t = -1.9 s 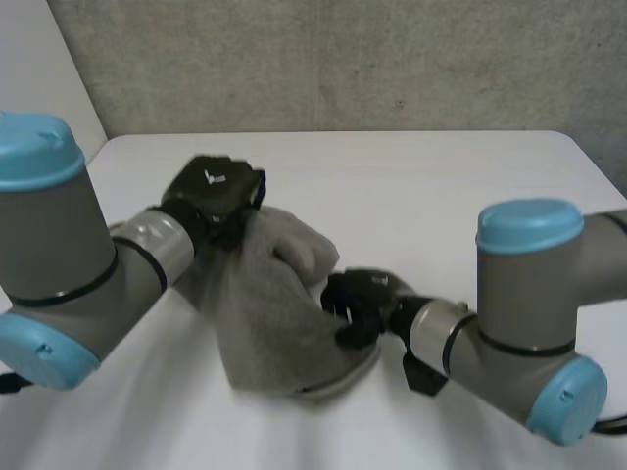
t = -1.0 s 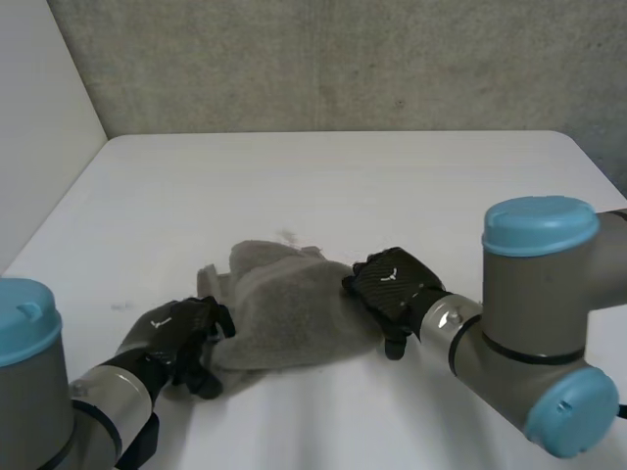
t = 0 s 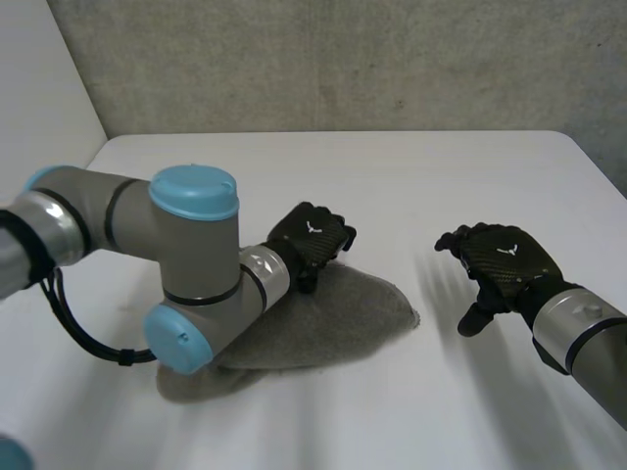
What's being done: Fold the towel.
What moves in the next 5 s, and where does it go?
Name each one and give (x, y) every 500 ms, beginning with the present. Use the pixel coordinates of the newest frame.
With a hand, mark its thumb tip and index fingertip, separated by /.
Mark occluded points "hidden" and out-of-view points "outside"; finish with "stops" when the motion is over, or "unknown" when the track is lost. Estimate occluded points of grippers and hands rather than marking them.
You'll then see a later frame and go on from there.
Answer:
gray towel: (282, 318) (277, 271) (282, 237) (263, 276) (331, 294) (324, 74) (348, 281) (345, 305) stops
left five-fingered robot hand: (308, 288)/(346, 248) (306, 225)/(324, 199) (263, 204)/(293, 162) (232, 234)/(257, 194) (206, 279)/(222, 247) (186, 33)/(198, 20) (220, 289)/(235, 262) (210, 336)/(229, 285) (212, 344)/(233, 302) (214, 352)/(237, 318) (216, 360)/(241, 335)
right five-fingered robot hand: (464, 331)/(437, 248) (456, 333)/(428, 249) (362, 266)/(377, 208) (328, 276)/(321, 245) (444, 292)/(416, 250) (465, 72)/(451, 35) (428, 331)/(399, 293) (458, 351)/(421, 271) (450, 333)/(410, 256) (442, 315)/(398, 240) (434, 298)/(386, 224)

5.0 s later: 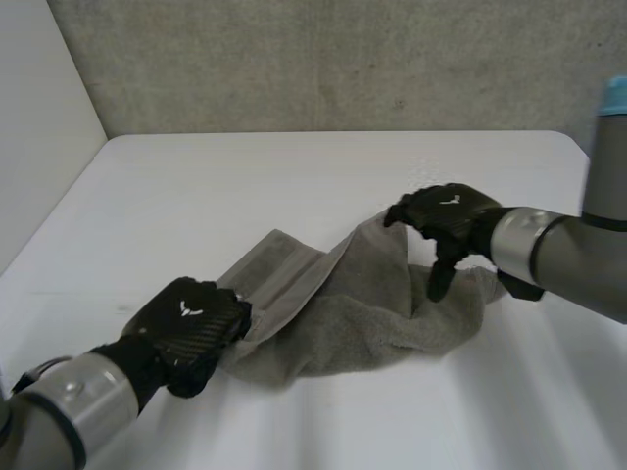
gray towel: (348, 305) (339, 311) (338, 291) (347, 290) (354, 227) (318, 83) (301, 219) (307, 251) stops
left five-fingered robot hand: (216, 360)/(241, 335) (196, 360)/(221, 332) (178, 314)/(201, 283) (191, 297)/(213, 265) (225, 339)/(248, 307) (176, 125)/(194, 106) (202, 279)/(216, 257) (164, 287)/(174, 263) (154, 280)/(163, 256) (156, 282)/(165, 257) (167, 288)/(177, 264)
right five-fingered robot hand: (434, 298)/(386, 224) (363, 291)/(321, 236) (379, 235)/(345, 192) (435, 264)/(406, 231) (454, 385)/(423, 361) (423, 142)/(396, 110) (419, 279)/(401, 250) (460, 326)/(439, 268) (459, 335)/(438, 282) (449, 333)/(431, 294) (449, 315)/(435, 285)

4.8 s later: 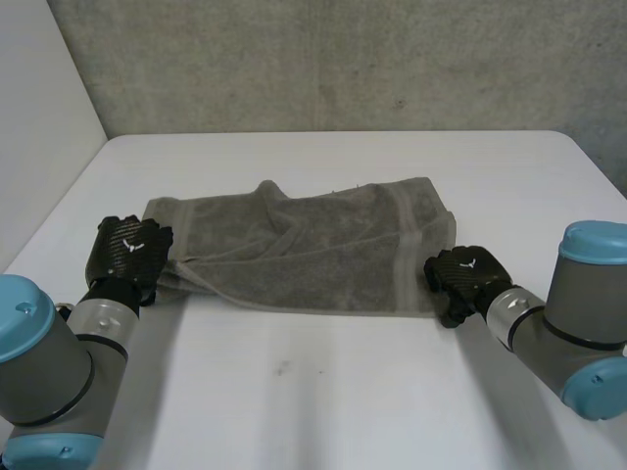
gray towel: (309, 250) (304, 255) (301, 261) (309, 269) (316, 277) (322, 284) (322, 284) (325, 279) (333, 281) (333, 292) (329, 282)
left five-fingered robot hand: (157, 283)/(167, 258) (182, 297)/(194, 273) (201, 308)/(217, 283) (199, 309)/(221, 279) (198, 311)/(226, 275) (197, 311)/(230, 273) (203, 306)/(230, 279) (166, 296)/(187, 272) (99, 295)/(115, 273) (110, 284)/(124, 270) (140, 255)/(157, 207)
right five-fingered robot hand: (447, 322)/(433, 290) (453, 305)/(439, 277) (463, 293)/(448, 269) (484, 301)/(467, 276) (505, 309)/(487, 283) (522, 317)/(502, 289) (522, 320)/(501, 292) (537, 322)/(515, 296) (576, 328)/(552, 305) (549, 289)/(528, 271) (509, 246)/(490, 203)

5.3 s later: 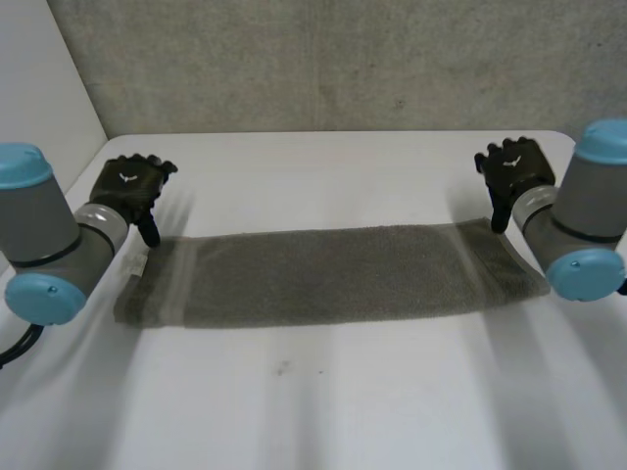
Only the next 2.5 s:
gray towel: (328, 275) (328, 275) (394, 281) (401, 285) (358, 287) (358, 287)
left five-fingered robot hand: (154, 243)/(175, 169) (154, 271)/(178, 185) (153, 275)/(176, 188) (153, 275)/(176, 186) (183, 281)/(215, 190) (312, 290)/(349, 200)
right five-fingered robot hand: (498, 230)/(479, 168) (524, 300)/(504, 261) (613, 264)/(599, 240) (474, 196)/(450, 164) (287, 315)/(260, 279) (453, 352)/(420, 271)

